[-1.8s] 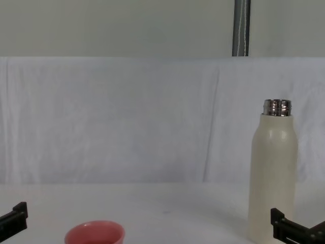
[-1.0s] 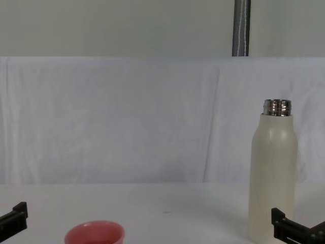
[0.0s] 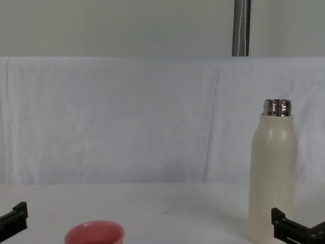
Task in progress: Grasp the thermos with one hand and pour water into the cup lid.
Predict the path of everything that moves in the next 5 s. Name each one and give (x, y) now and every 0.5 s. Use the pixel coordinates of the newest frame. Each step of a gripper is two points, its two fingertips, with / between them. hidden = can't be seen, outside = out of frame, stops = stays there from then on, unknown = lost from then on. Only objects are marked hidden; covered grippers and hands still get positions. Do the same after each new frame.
right gripper: (275, 216)/(324, 207) (275, 216)/(324, 207) (274, 211)/(323, 203) (273, 206)/(321, 197) (272, 200)/(319, 191) (269, 198)/(314, 189) (264, 198)/(308, 190) (259, 198)/(302, 191) (262, 194)/(304, 190) (260, 192)/(302, 189) (257, 191)/(299, 187)

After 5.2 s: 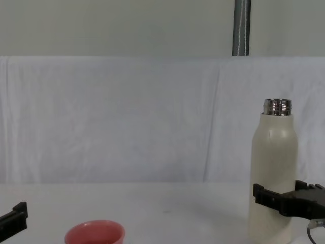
cream thermos bottle: (273, 175) (271, 175) (267, 174) (267, 174) (267, 174) (266, 170) (259, 155) (242, 152) (220, 166) (205, 179) (193, 183)
right gripper: (256, 190)/(298, 187) (252, 191)/(295, 188) (247, 192)/(289, 189) (246, 192)/(287, 189) (245, 192)/(285, 190) (244, 189)/(284, 186) (239, 178)/(280, 169) (229, 183)/(268, 155) (217, 201)/(248, 159) (210, 212)/(231, 161) (205, 218)/(217, 159)

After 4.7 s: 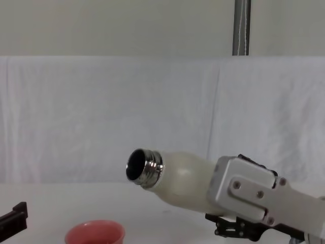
cream thermos bottle: (199, 185) (188, 182) (177, 179) (173, 183) (172, 186) (172, 186) (169, 186) (168, 185) (170, 182) stops
right gripper: (207, 217)/(224, 162) (203, 219)/(212, 158) (198, 221)/(200, 155) (194, 222)/(196, 156) (193, 223)/(195, 158) (194, 221)/(196, 156) (192, 220)/(192, 155) (191, 218)/(191, 153) (193, 215)/(191, 150) stops

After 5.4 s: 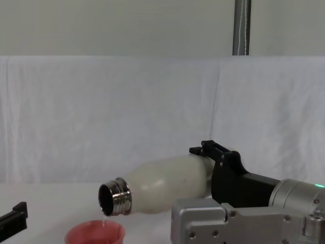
cream thermos bottle: (169, 184) (169, 185) (169, 185) (169, 185) (170, 184) (172, 182) (172, 182) (171, 184) (171, 185) (168, 186) (179, 175)
right gripper: (193, 215)/(191, 150) (193, 216)/(191, 151) (193, 217)/(191, 152) (193, 217)/(191, 152) (194, 216)/(191, 151) (196, 213)/(193, 149) (196, 213)/(193, 149) (195, 216)/(193, 151) (195, 217)/(192, 152) (192, 218)/(190, 153) (195, 208)/(203, 151)

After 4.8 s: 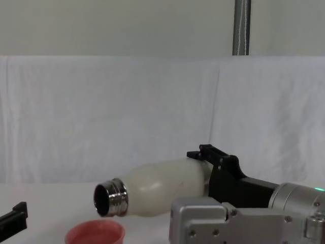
cream thermos bottle: (166, 187) (200, 157) (238, 143) (282, 150) (308, 163) (296, 169) (286, 170) (284, 172) (282, 174) stops
right gripper: (190, 220)/(188, 155) (203, 191)/(225, 147) (226, 175)/(263, 149) (262, 177)/(302, 165) (282, 186)/(324, 183) (270, 190)/(317, 187) (263, 191)/(306, 187) (261, 192)/(304, 188) (259, 193)/(302, 189) stops

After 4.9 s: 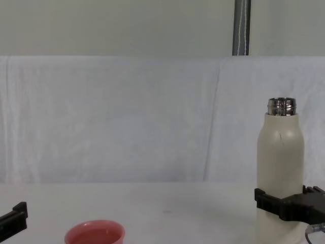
right gripper: (257, 195)/(300, 191) (257, 195)/(302, 191) (257, 195)/(302, 191) (258, 193)/(302, 190) (271, 202)/(313, 198) (287, 206)/(324, 202) (296, 203)/(324, 199) (281, 218)/(319, 211) (268, 229)/(313, 219) (265, 229)/(309, 219) (266, 229)/(310, 219)

